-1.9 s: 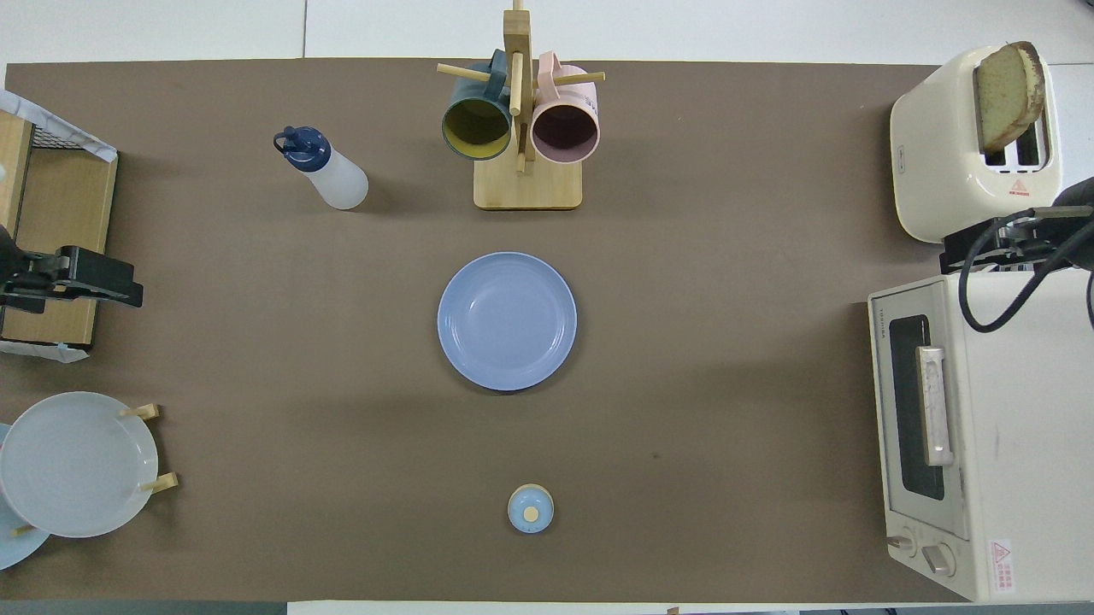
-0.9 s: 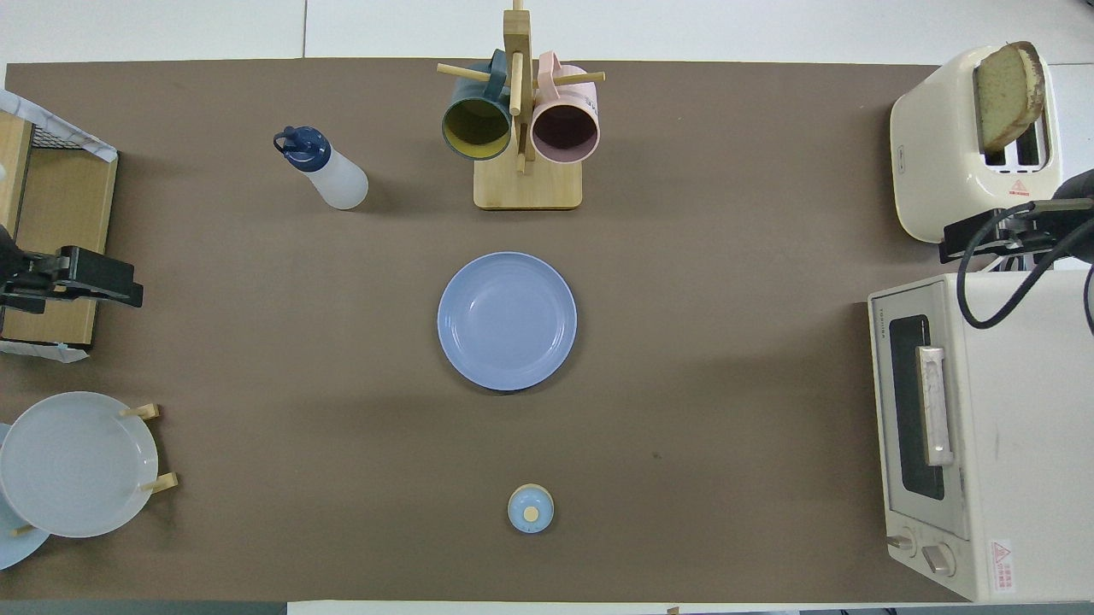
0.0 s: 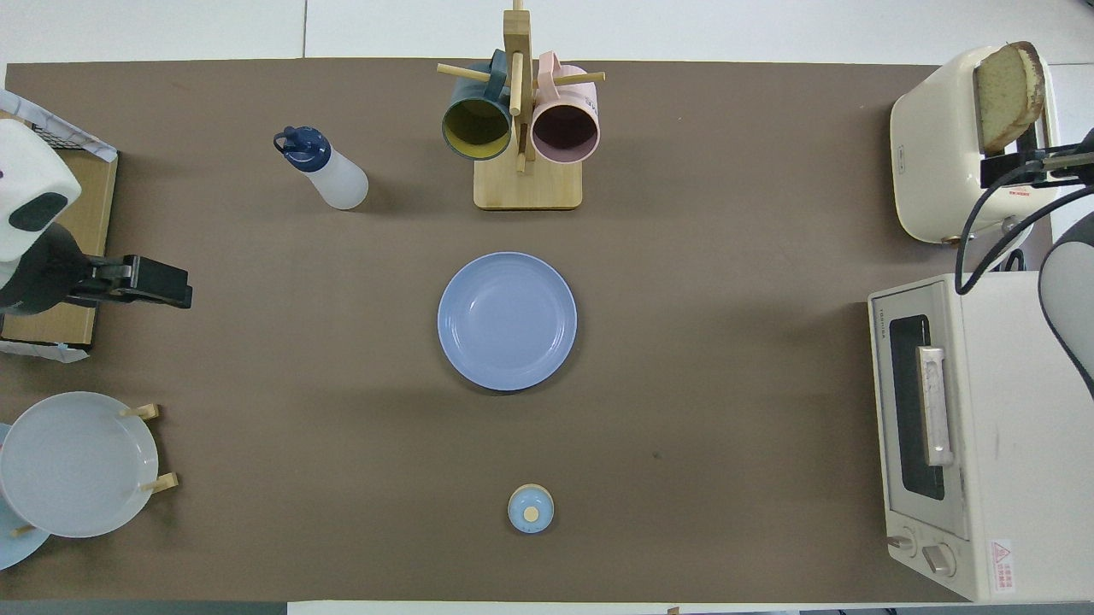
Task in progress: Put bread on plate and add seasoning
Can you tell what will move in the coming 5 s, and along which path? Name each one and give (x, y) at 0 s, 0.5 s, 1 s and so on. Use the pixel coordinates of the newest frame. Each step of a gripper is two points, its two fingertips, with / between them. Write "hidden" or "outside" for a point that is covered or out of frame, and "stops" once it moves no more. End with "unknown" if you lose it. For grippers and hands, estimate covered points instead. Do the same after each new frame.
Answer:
slice of bread: (1009, 96) (1009, 96) (1009, 96) (1015, 96) (1019, 94) (1019, 87) (982, 84) (786, 142) (641, 223) (548, 270) (511, 288)
robot's left gripper: (180, 295)/(91, 295) (242, 300)/(160, 295) (318, 293)/(244, 290) (346, 295)/(277, 293) (353, 295)/(288, 294) (369, 285)/(309, 284) (388, 286)/(329, 283) (395, 274)/(337, 271) (370, 247)/(309, 243) (348, 223)/(285, 218) (342, 208)/(278, 202)
robot's right gripper: outside/(993, 172) outside/(1012, 132) (1075, 106)/(987, 111) (1075, 101)/(1026, 106) (1056, 97)/(1046, 99) (1059, 77)/(1053, 79) (1032, 68)/(1024, 70) (822, 132)/(816, 134) (668, 218)/(663, 218) (571, 276)/(566, 274) (522, 295)/(517, 295)

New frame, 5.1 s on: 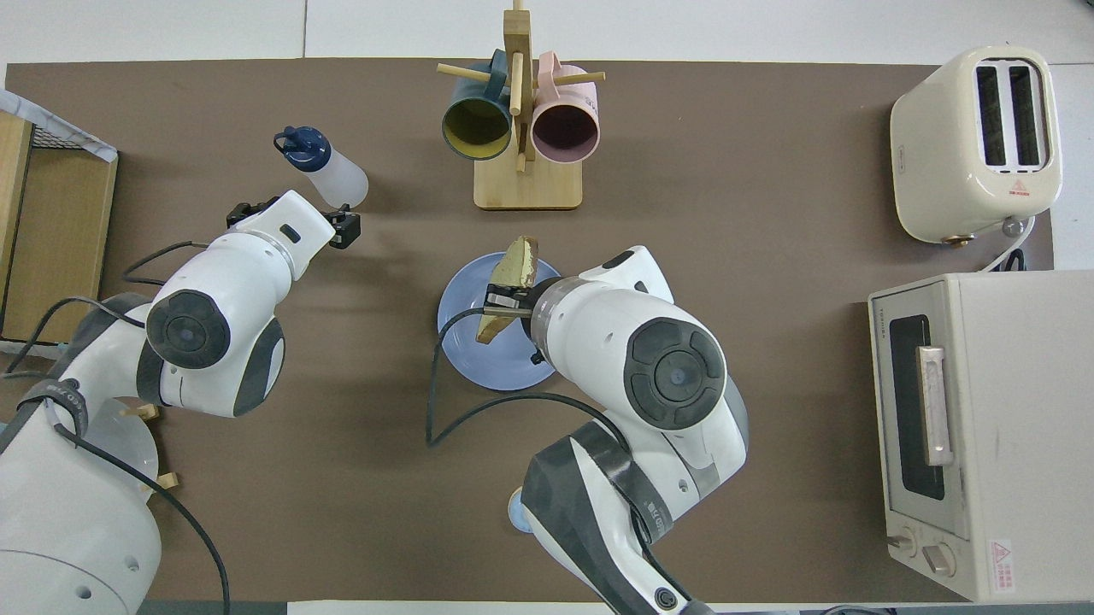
slice of bread: (508, 290) (516, 307) (525, 320) (531, 325) stops
squeeze bottle with blue cap: (325, 169) (325, 169) (325, 169) (325, 169) (325, 169) (324, 166) (323, 165) (322, 166) (319, 163) (310, 145) (295, 136)
robot's left gripper: (342, 207)/(278, 201) (366, 201)/(304, 199) (355, 190)/(294, 193) (361, 175)/(301, 182) (354, 162)/(294, 169) (355, 147)/(295, 155) (356, 150)/(296, 157) (348, 152)/(305, 157) (340, 151)/(312, 154) (332, 136)/(305, 139) (313, 128)/(284, 130)
robot's right gripper: (523, 295)/(518, 294) (537, 318)/(533, 317) (554, 340)/(550, 340) (579, 339)/(554, 335) (601, 335)/(539, 323) (658, 287)/(590, 277) (717, 263)/(643, 256) (824, 291)/(729, 294) (849, 324)/(755, 330) (843, 310)/(750, 317) (812, 318)/(722, 321)

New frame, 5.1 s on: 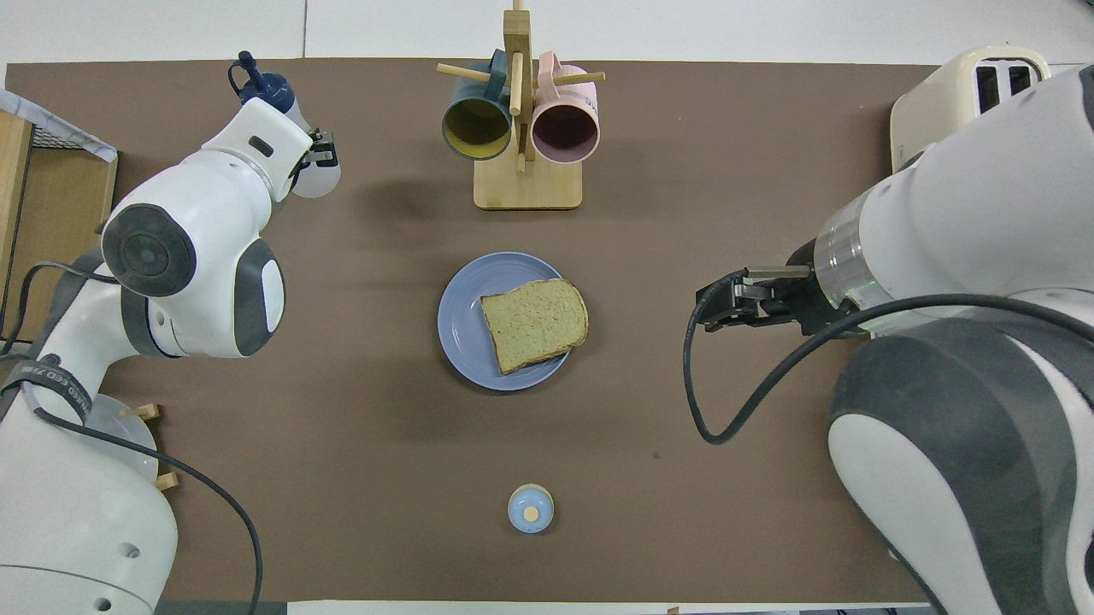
squeeze bottle with blue cap: (291, 135) (279, 145) (283, 175) (337, 241) (377, 304) (402, 336) (405, 342) stops
robot's left gripper: (314, 131)/(285, 133) (303, 153)/(271, 145) (308, 187)/(277, 175) (359, 261)/(334, 239) (398, 331)/(381, 302) (406, 363)/(398, 330) (407, 366)/(403, 331) stops
robot's right gripper: (796, 324)/(709, 320) (731, 326)/(656, 295) (702, 326)/(638, 276) (655, 329)/(588, 283) (657, 328)/(590, 282) (629, 325)/(564, 286) (544, 342)/(485, 319) (518, 341)/(461, 321) (497, 338)/(450, 323) (496, 325)/(455, 310) (488, 324)/(461, 314)

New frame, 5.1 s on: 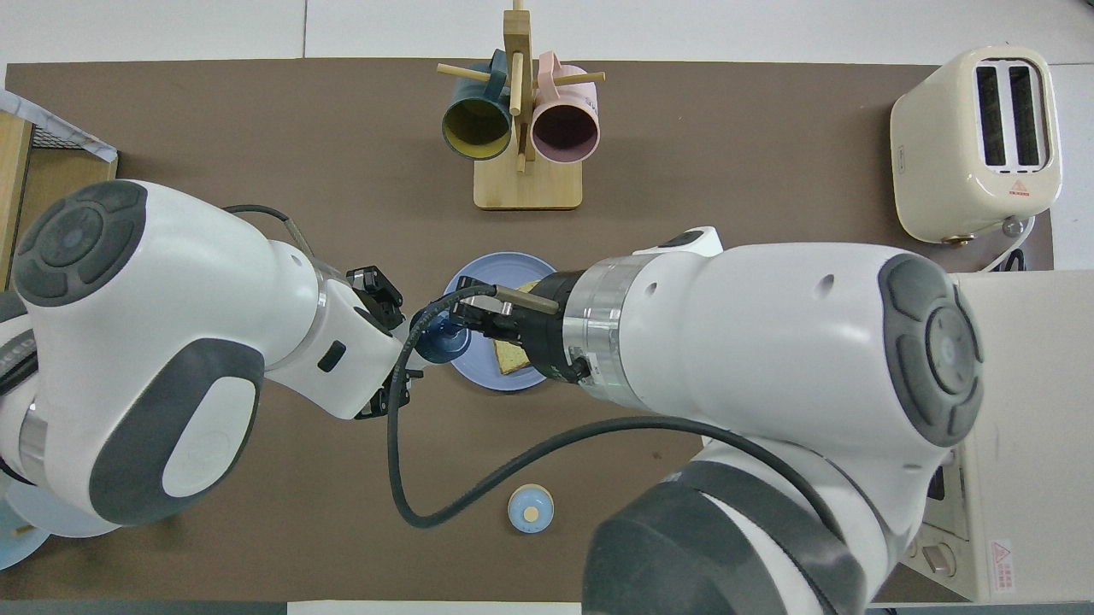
robot's right gripper: (488, 323)/(461, 314) (481, 319)/(469, 314) (486, 309)/(476, 303) (497, 301)/(487, 296) (506, 309)/(495, 307) (503, 298)/(494, 293) (506, 269)/(500, 260) (504, 265)/(500, 257) (585, 299)/(531, 256) (807, 291)/(725, 283) (974, 305)/(879, 303)

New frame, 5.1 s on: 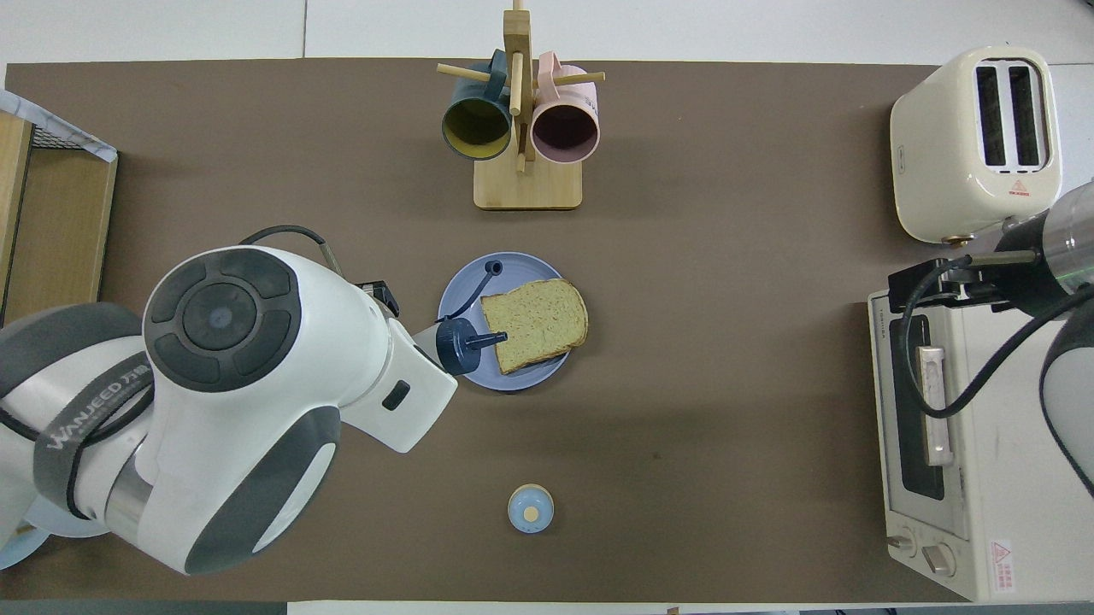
squeeze bottle with blue cap: (415, 354) (408, 349) (402, 346) hidden hidden (388, 352) (387, 355) (410, 364) (445, 392) (395, 325) (389, 306)
robot's left gripper: (400, 377)/(396, 342) (395, 370)/(392, 337) (369, 363)/(366, 331) (367, 365)/(365, 333) (372, 373)/(370, 341) (377, 371)/(376, 340) (362, 378)/(360, 345) (390, 367)/(390, 335) (436, 412)/(439, 378) (387, 344)/(389, 310) (357, 303)/(358, 270)
robot's right gripper: (991, 301)/(896, 301) (1022, 280)/(925, 280) (1041, 285)/(944, 284) (1047, 287)/(950, 285) (1085, 283)/(988, 283) stops

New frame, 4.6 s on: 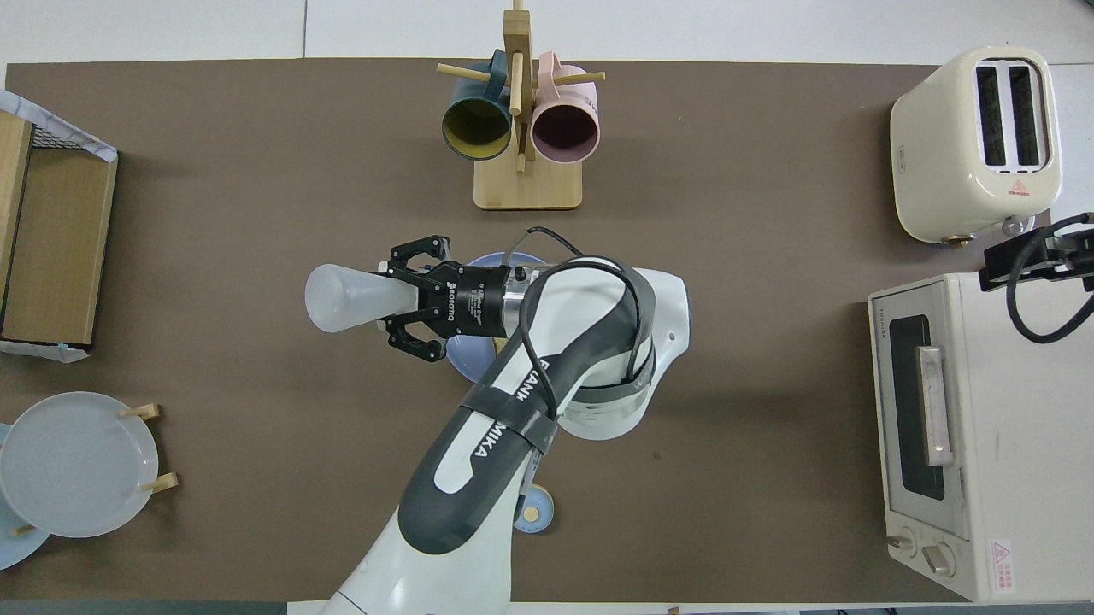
squeeze bottle with blue cap: (373, 296) (395, 309) (412, 330) (393, 312) (395, 297) (433, 340) (343, 326) hidden (256, 260) (222, 222) (213, 198)
robot's left gripper: (360, 312)/(360, 278) (380, 322)/(382, 290) (444, 400)/(448, 367) (359, 302)/(360, 269) (377, 305)/(379, 272) (428, 359)/(431, 327) (344, 341)/(341, 304) (223, 331)/(208, 291) (213, 303)/(187, 269) (233, 241)/(202, 216) (237, 216)/(204, 199)

